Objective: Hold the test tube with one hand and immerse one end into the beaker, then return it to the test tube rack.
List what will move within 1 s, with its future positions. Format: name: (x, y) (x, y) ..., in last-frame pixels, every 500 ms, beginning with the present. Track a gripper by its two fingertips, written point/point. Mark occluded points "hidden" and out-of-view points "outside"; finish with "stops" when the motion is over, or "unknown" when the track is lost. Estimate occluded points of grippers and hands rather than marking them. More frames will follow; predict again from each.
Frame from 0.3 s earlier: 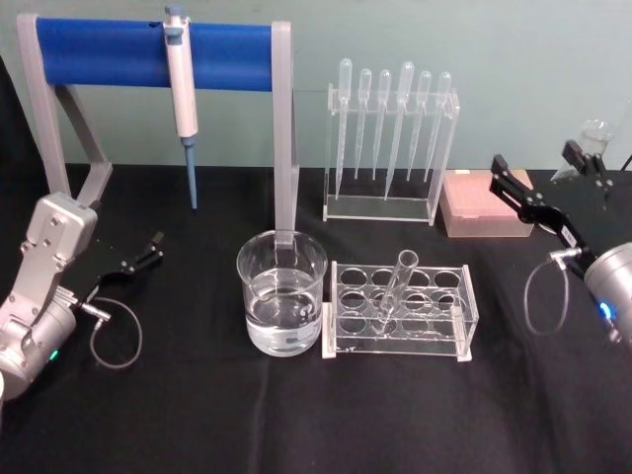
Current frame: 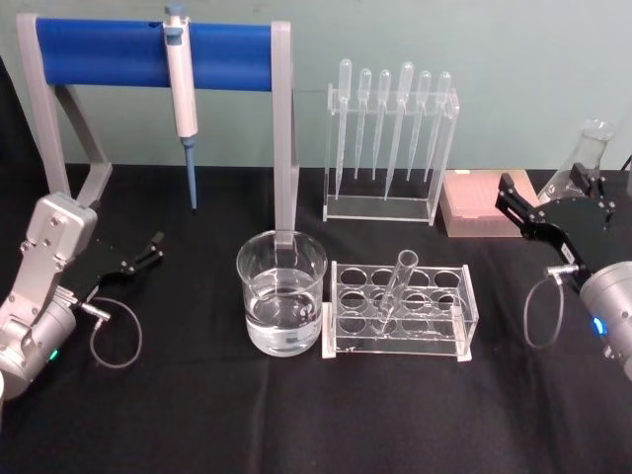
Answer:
robot's right gripper: (504, 187)/(572, 175) (492, 198)/(559, 179) (493, 197)/(560, 179)

